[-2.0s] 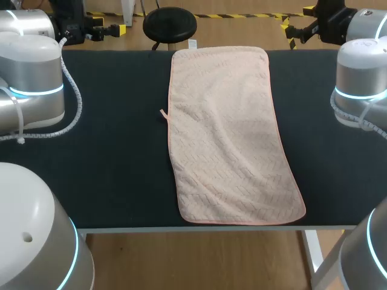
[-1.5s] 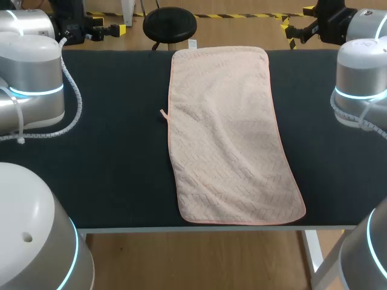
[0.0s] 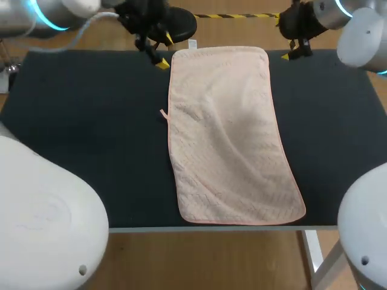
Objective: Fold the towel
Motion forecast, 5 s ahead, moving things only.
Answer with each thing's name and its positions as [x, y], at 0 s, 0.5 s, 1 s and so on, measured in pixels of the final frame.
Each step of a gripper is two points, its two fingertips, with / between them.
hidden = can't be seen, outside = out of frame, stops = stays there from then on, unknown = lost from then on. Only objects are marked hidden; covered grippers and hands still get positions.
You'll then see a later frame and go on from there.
robot's left gripper: [171, 46]/[168, 65] [175, 66]/[172, 83] [179, 83]/[176, 102] [182, 86]/[180, 104] [183, 89]/[182, 106] [184, 94]/[183, 110] [183, 100]/[182, 116] [185, 100]/[184, 115] [184, 104]/[183, 116] [184, 110]/[184, 112] [185, 101]/[185, 101]
robot's right gripper: [283, 57]/[277, 29] [276, 70]/[271, 46] [272, 88]/[268, 65] [272, 102]/[270, 79] [270, 113]/[266, 91] [268, 114]/[265, 93] [268, 117]/[264, 97] [269, 122]/[265, 103] [268, 122]/[264, 103] [269, 120]/[265, 106] [267, 105]/[267, 104]

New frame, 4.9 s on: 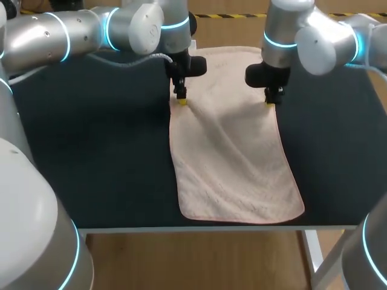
pink towel: [227, 137] [226, 133] [212, 99] [198, 64] [184, 30] [186, 41] [187, 73] [189, 100] [190, 103] [190, 109] [190, 111]
robot's left gripper: [185, 104]/[185, 105] [181, 87]/[181, 87] [169, 54]/[169, 54] [146, 1]/[146, 2] outside [144, 6]/[144, 7] [135, 43]/[135, 43] [144, 81]/[144, 82] [147, 76]/[147, 76] [151, 76]/[150, 80] [136, 63]/[131, 72]
robot's right gripper: [268, 109]/[267, 106] [267, 88]/[267, 88] [259, 40]/[259, 40] outside outside outside [244, 37]/[244, 36] [245, 71]/[244, 70] [243, 74]/[243, 73] [241, 74]/[240, 65] [240, 75]/[236, 51]

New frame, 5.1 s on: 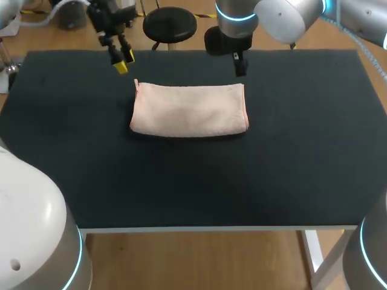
robot's left gripper: [132, 63]/[126, 73] [120, 65]/[115, 81] [116, 67]/[121, 86] [116, 67]/[123, 88] [116, 73]/[117, 95] [115, 73]/[114, 95] stops
robot's right gripper: [239, 77]/[233, 52] [229, 79]/[220, 55] [236, 76]/[224, 53] [236, 76]/[224, 53] [226, 62]/[223, 38] [229, 61]/[236, 42] [229, 56]/[245, 47] [227, 61]/[245, 64] [249, 76]/[263, 91] [247, 91]/[261, 108] [249, 93]/[262, 108]

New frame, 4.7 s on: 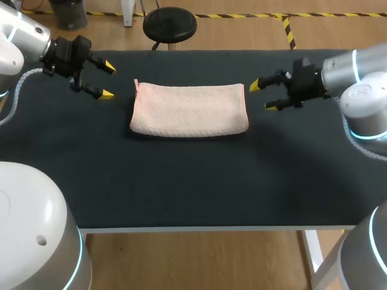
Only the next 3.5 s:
pink towel: [190, 111] [190, 111] [190, 111] [190, 111] [190, 111] [189, 110] [184, 109] [178, 106]
robot's right gripper: [249, 90]/[263, 106] [244, 97]/[257, 110] [236, 99]/[249, 112] [230, 100]/[243, 114] [223, 100]/[236, 114] [224, 104]/[233, 113] [217, 100]/[218, 101] [181, 87]/[182, 87]

